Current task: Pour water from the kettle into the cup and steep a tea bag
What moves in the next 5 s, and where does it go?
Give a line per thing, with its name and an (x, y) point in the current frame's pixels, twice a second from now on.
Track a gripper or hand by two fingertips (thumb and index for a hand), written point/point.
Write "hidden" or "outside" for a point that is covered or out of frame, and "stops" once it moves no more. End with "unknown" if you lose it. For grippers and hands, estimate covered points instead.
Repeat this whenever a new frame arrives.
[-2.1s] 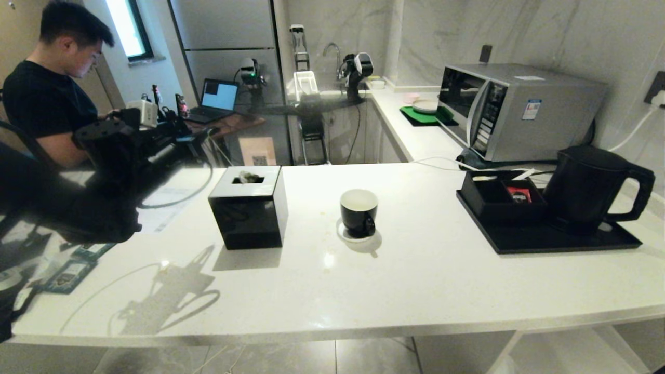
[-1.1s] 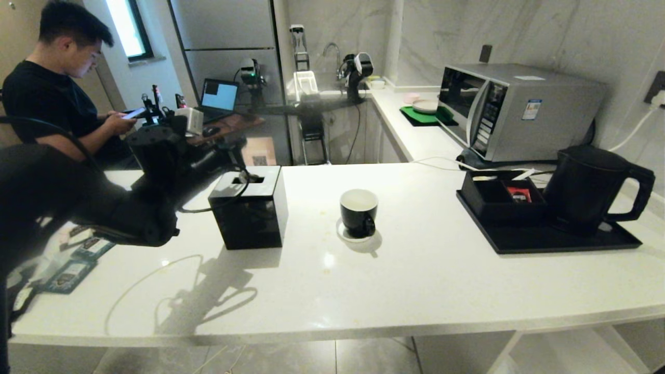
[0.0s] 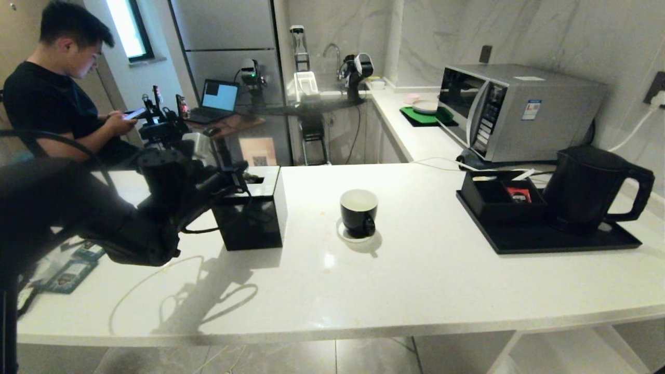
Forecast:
tea bag: (249, 178) (249, 178) (248, 177) (249, 171) (250, 166) (250, 160) (249, 158) (247, 165) (248, 173) stops
robot's left gripper: (244, 164)/(245, 164) (240, 135)/(241, 134) (237, 119)/(237, 119) (235, 109)/(236, 109) (238, 114)/(239, 114) (234, 99)/(235, 99) (232, 95)/(233, 95) (229, 106)/(230, 106) (230, 113)/(231, 113) (232, 120)/(232, 119) (234, 139)/(235, 139)

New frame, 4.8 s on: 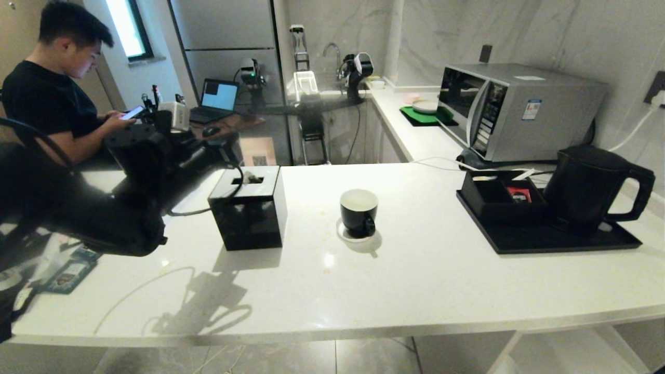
tea bag: (250, 178) (250, 178) (249, 178) (241, 167) (247, 162) (254, 158) (256, 155) (260, 155) (255, 162) (245, 164) (251, 162)
robot's left gripper: (233, 132)/(234, 132) (232, 135)/(233, 135) (217, 130)/(218, 130) (216, 109)/(217, 109) (222, 111)/(223, 111) (237, 110)/(238, 110) (236, 97)/(237, 97) (235, 95)/(236, 95) (235, 100)/(236, 100) (230, 105)/(231, 105) (228, 100)/(229, 100)

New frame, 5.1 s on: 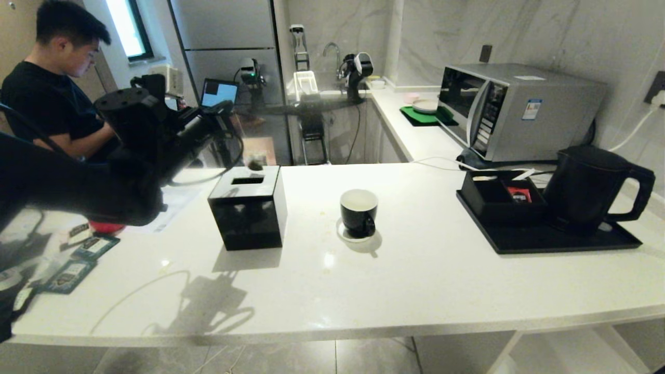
tea bag: (256, 162) (241, 176) (245, 177) (249, 183) hidden hidden hidden hidden hidden hidden hidden
hand on the left: outside outside outside (120, 111)/(126, 115) (122, 111)/(128, 115) (127, 107)/(132, 104) (126, 107)/(130, 103) outside outside outside (121, 125)/(130, 127)
hand on the right: outside outside outside (120, 118)/(128, 123) (120, 118)/(129, 123) (123, 117)/(136, 121) (118, 115)/(130, 121) outside outside outside (132, 130)/(139, 136)
robot's left gripper: (227, 102)/(228, 102) (224, 119)/(225, 119) (224, 119)/(225, 119) (227, 129)/(228, 129) (230, 130)/(231, 130) (225, 133)/(240, 132) (228, 121)/(229, 121) (221, 110)/(222, 110) (210, 95)/(211, 95) (176, 100)/(178, 100) (145, 144)/(146, 143)

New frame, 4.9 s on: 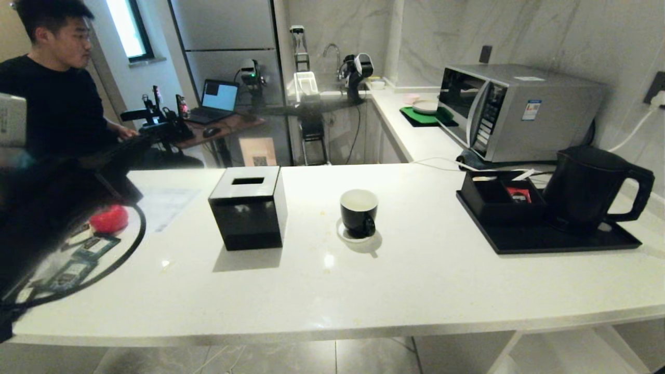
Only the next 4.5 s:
hand on the left: (120, 126)/(129, 128) (136, 108)/(144, 105) (152, 88)/(158, 81) (152, 91)/(159, 85) (152, 93)/(160, 88) (153, 93)/(161, 88) (154, 94)/(162, 89) (154, 94)/(162, 89) (151, 94)/(159, 89) (150, 94)/(157, 86)
hand on the right: (132, 130)/(138, 135) (157, 118)/(163, 119) (186, 101)/(191, 95) (182, 100)/(187, 97) (181, 100)/(186, 98) (183, 100)/(189, 99) stops
robot's left gripper: (147, 138)/(149, 138) (126, 193)/(127, 193) (71, 240)/(73, 240) (29, 324)/(31, 324) (31, 361)/(33, 361) outside outside outside stops

